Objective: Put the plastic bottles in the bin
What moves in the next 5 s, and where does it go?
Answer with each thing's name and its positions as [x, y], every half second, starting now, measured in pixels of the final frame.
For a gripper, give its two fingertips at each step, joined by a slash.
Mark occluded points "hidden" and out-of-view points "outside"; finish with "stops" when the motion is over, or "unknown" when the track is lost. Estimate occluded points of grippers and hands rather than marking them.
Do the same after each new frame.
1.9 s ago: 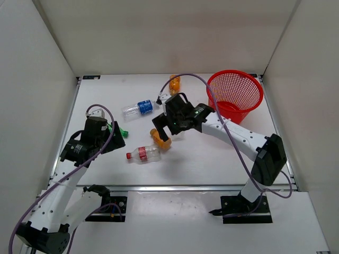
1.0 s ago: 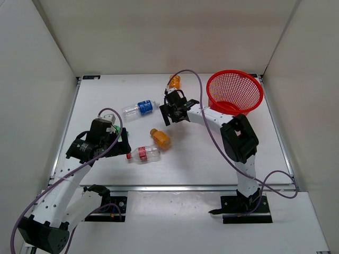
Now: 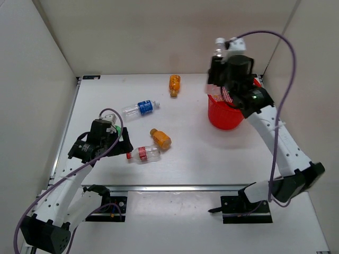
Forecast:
clear unlabeled bottle: [216, 67] [233, 97] [232, 98] stops
green bottle: [113, 131] [113, 131] [113, 131] [113, 131] [113, 133] [135, 121] [160, 125] [169, 130] [205, 99] [233, 91] [239, 98]
robot's left gripper: [115, 151]/[132, 147] [108, 148]/[124, 140] [102, 141]/[115, 129] [99, 139]/[107, 125] [104, 133]/[108, 127] [119, 116]/[127, 108] [163, 120]/[169, 118] [166, 123]/[171, 122] [151, 118]/[161, 115] [117, 130]/[134, 126] [117, 123]/[134, 123]
robot's right gripper: [209, 72]/[221, 71] [221, 90]/[242, 91] [233, 83]/[257, 85] [231, 97]/[255, 98] [233, 106]/[255, 109] [189, 126]/[206, 117] [164, 136]/[173, 124] [163, 130]/[166, 128] [185, 109]/[193, 107] [236, 90]/[249, 92] [231, 92]/[251, 93]

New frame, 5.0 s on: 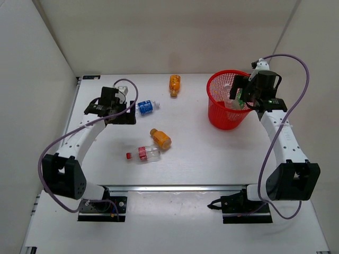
green bottle: [239, 98] [237, 101] [236, 103] hidden hidden hidden hidden [235, 104] hidden hidden hidden
blue-label clear bottle: [140, 109] [141, 111] [141, 111] [151, 98] [173, 112] [188, 121] [213, 104] [231, 91] hidden [239, 94] [239, 94]
robot's left gripper: [118, 121]/[135, 121] [130, 104]/[143, 110] [135, 112]/[143, 116] [144, 100]/[152, 103] [180, 121]/[183, 124] [188, 122]/[190, 127] [154, 118]/[167, 119] [123, 140]/[140, 139] [116, 140]/[133, 139] [130, 145]/[145, 150] [134, 147]/[148, 154]
robot's right gripper: [231, 91]/[252, 93] [227, 92]/[247, 92] [224, 99]/[243, 98] [200, 102]/[218, 99] [183, 104]/[196, 101] [178, 105]/[185, 103] [218, 76]/[229, 76] [230, 73]/[248, 75] [212, 71]/[235, 68] [179, 94]/[198, 88] [177, 111]/[194, 106]

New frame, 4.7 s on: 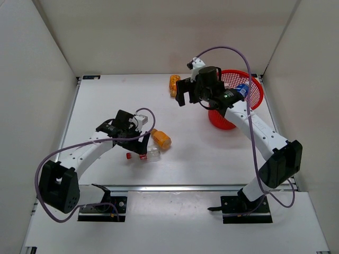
red-label clear bottle: [145, 154] [146, 150] [146, 145] [162, 129] [169, 122] [171, 123] [176, 124] [195, 107] [228, 88] [228, 99] [227, 102]
robot's left gripper: [132, 147]/[146, 152] [135, 149]/[149, 157] [139, 151]/[149, 157] [156, 127]/[166, 133] [170, 127]/[176, 134] [170, 129]/[176, 132] [175, 131]/[181, 135] [158, 122]/[168, 125] [116, 127]/[133, 123] [117, 131]/[134, 127] [115, 136]/[132, 131]
robot's right gripper: [176, 98]/[194, 91] [180, 111]/[196, 107] [188, 104]/[205, 101] [180, 114]/[194, 109] [174, 117]/[184, 113] [180, 120]/[187, 112] [170, 118]/[175, 114] [191, 100]/[197, 99] [226, 72]/[238, 73] [221, 78]/[241, 79] [167, 106]/[184, 95]

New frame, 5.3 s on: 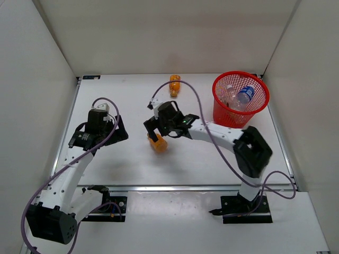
orange juice bottle: [157, 142] [161, 142] [203, 94] [232, 74] [224, 91] hidden hidden hidden [224, 101] stops
orange patterned bottle: [174, 85] [174, 85] [174, 85] [174, 85] [174, 85] [174, 85] [174, 82] [173, 79] [172, 75] [197, 77] [223, 84]
robot's left gripper: [109, 140]/[127, 135] [107, 143]/[125, 138] [109, 142]/[126, 137] [111, 141]/[128, 136] [112, 141]/[128, 136] [117, 134]/[133, 129] [118, 132]/[133, 127] [114, 133]/[130, 128] [118, 132]/[133, 128] [123, 142]/[140, 139] [121, 151]/[138, 148]
robot's right gripper: [150, 136]/[164, 125] [154, 144]/[165, 136] [172, 94]/[184, 90] [226, 67]/[239, 69] [213, 73]/[234, 75] [166, 65]/[185, 61] [172, 83]/[188, 82] [170, 86]/[180, 87] [167, 76]/[177, 76] [182, 50]/[195, 48] [217, 85]/[230, 86]

